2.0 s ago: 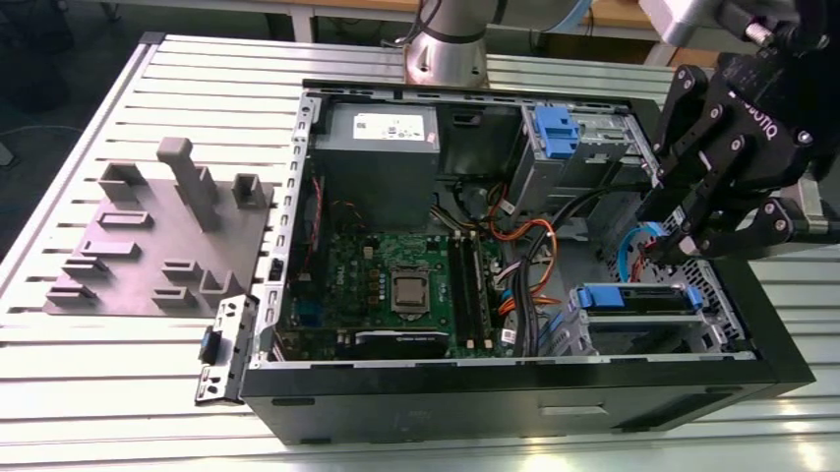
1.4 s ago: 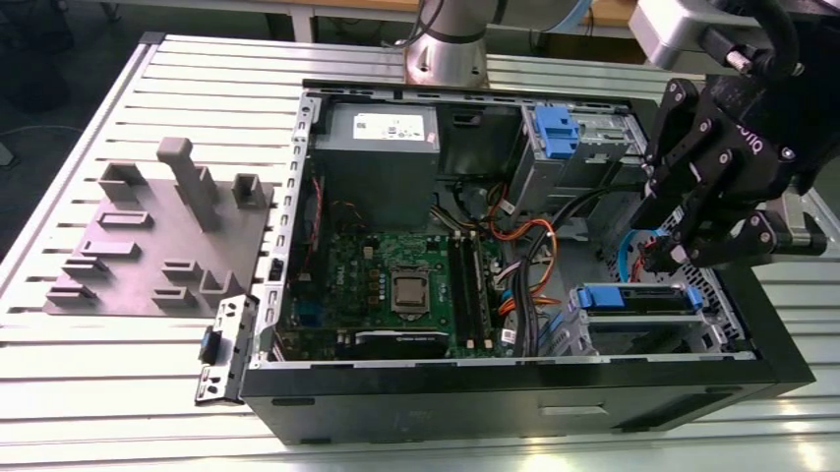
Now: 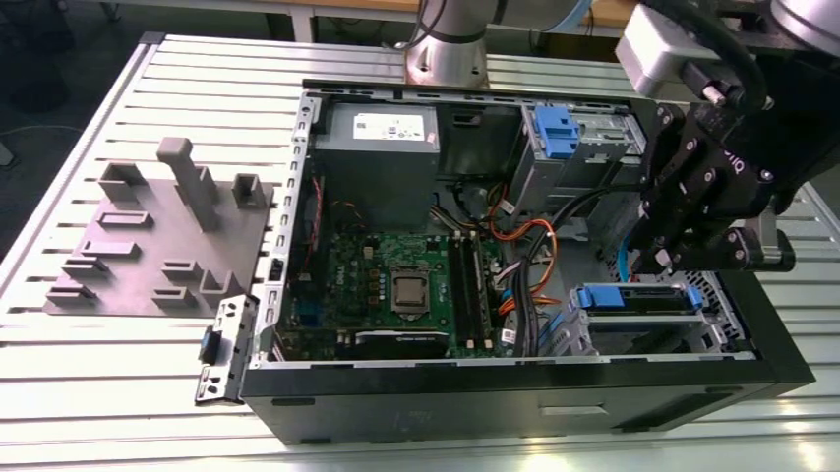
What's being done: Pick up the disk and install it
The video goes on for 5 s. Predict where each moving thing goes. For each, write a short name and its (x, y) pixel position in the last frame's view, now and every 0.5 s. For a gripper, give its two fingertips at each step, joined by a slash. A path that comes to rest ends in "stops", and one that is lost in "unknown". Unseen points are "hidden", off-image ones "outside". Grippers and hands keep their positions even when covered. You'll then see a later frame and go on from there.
gripper: (639, 244)/(649, 269) (638, 262)/(639, 264) (634, 268)/(634, 268) (633, 268)/(633, 269) (629, 273)/(629, 274) (624, 279)/(624, 279) (621, 282)/(621, 283) (621, 282)/(621, 283) (621, 282)/(621, 283) (623, 282)/(623, 283) (631, 282)/(631, 283)

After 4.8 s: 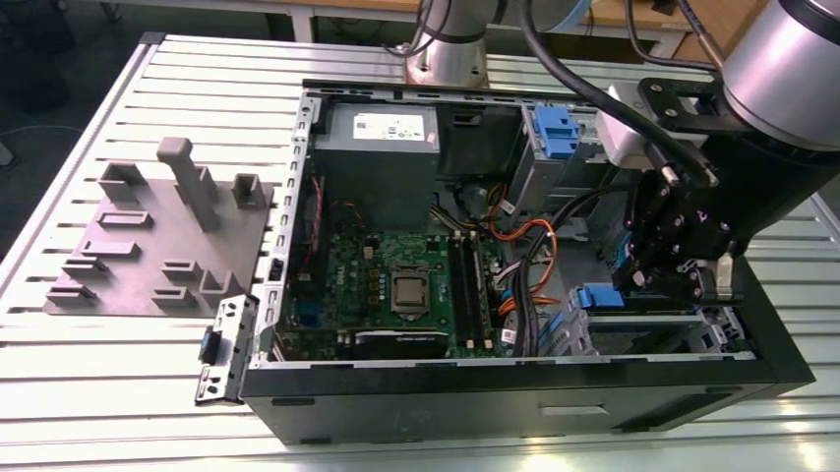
gripper: (629, 282)/(630, 283) (637, 282)/(637, 283) (637, 282)/(638, 283) (640, 282)/(640, 283) (643, 282)/(643, 283) (645, 282)/(645, 283) (646, 282)/(647, 283) (648, 282)/(648, 283) stops

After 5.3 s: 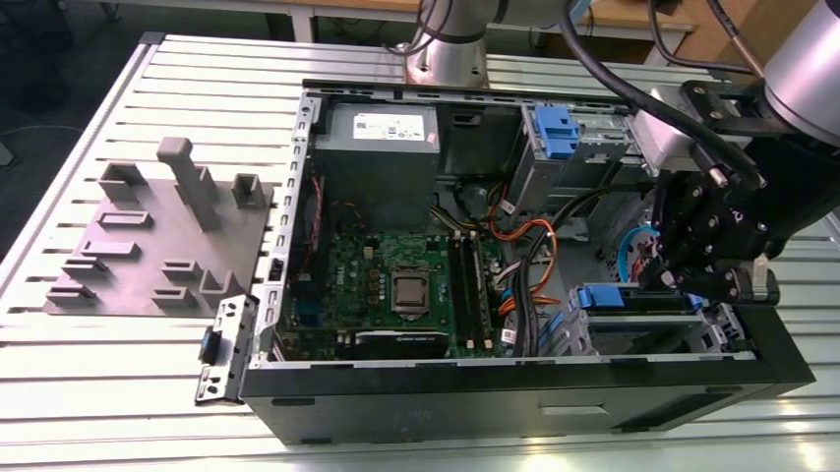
gripper: (654, 282)/(655, 283) (656, 282)/(656, 283) (658, 282)/(658, 283) (659, 282)/(659, 283) (671, 282)/(671, 283) (677, 282)/(677, 283) (677, 281)/(677, 282) (676, 280)/(676, 280) (676, 280)/(676, 280) (680, 280)/(681, 280) (684, 279)/(685, 280)

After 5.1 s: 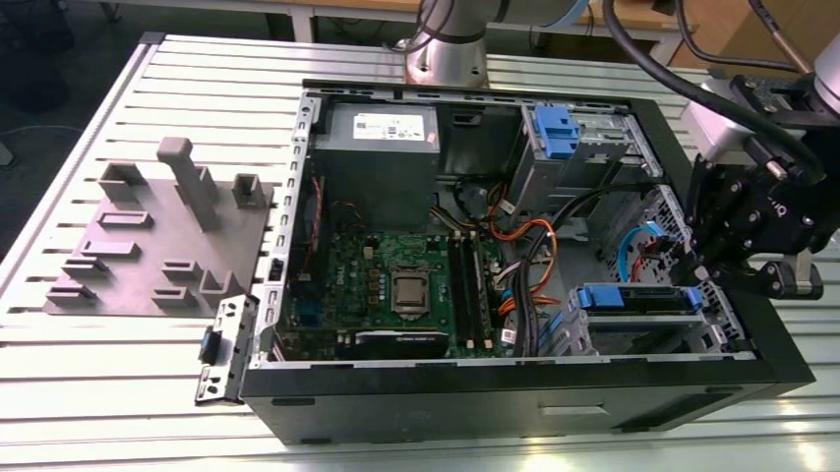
gripper: (685, 278)/(685, 279) (686, 275)/(687, 276) (692, 273)/(692, 274) (692, 272)/(693, 272) (694, 267)/(697, 275) (697, 263)/(701, 271) (691, 251)/(699, 266) (684, 237)/(691, 251) stops

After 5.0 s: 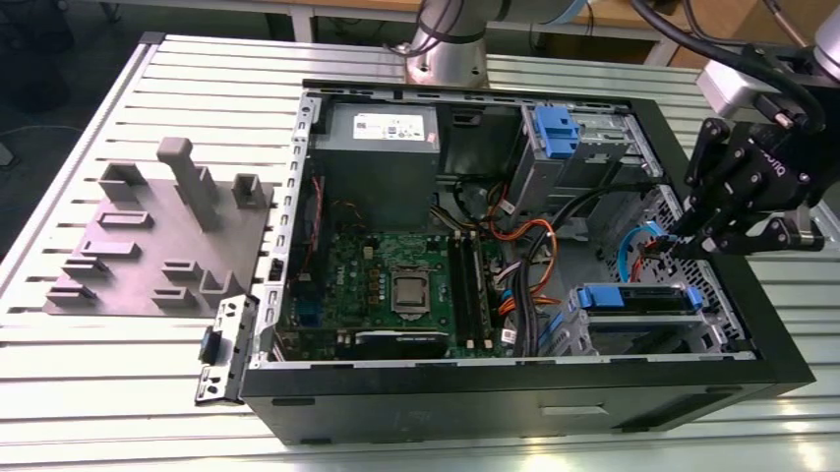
gripper: (683, 234)/(693, 254) (682, 236)/(691, 256) (683, 240)/(689, 253) (685, 244)/(688, 250) (683, 244)/(686, 250) (682, 244)/(684, 250) (686, 245)/(689, 250) (680, 248)/(683, 253) (679, 255)/(682, 261) (678, 260)/(681, 266) (680, 262)/(683, 268)

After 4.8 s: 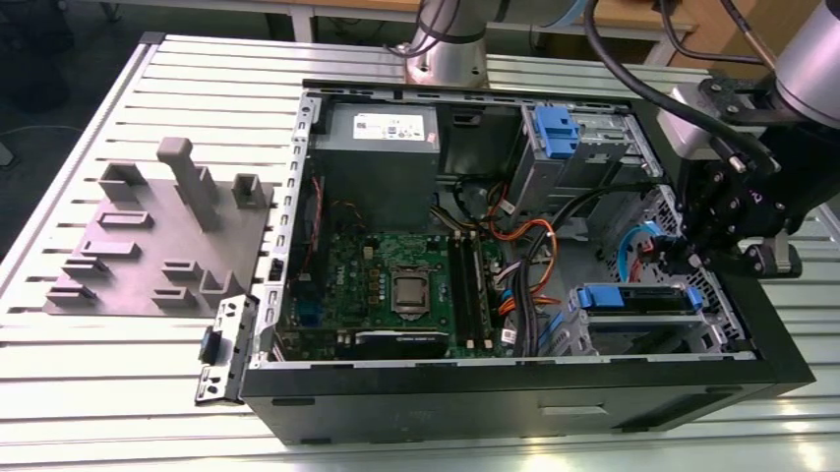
gripper: (680, 261)/(682, 267) (681, 266)/(684, 273) (679, 271)/(682, 277) (673, 273)/(675, 280) (674, 277)/(677, 283) (670, 279)/(673, 286) stops

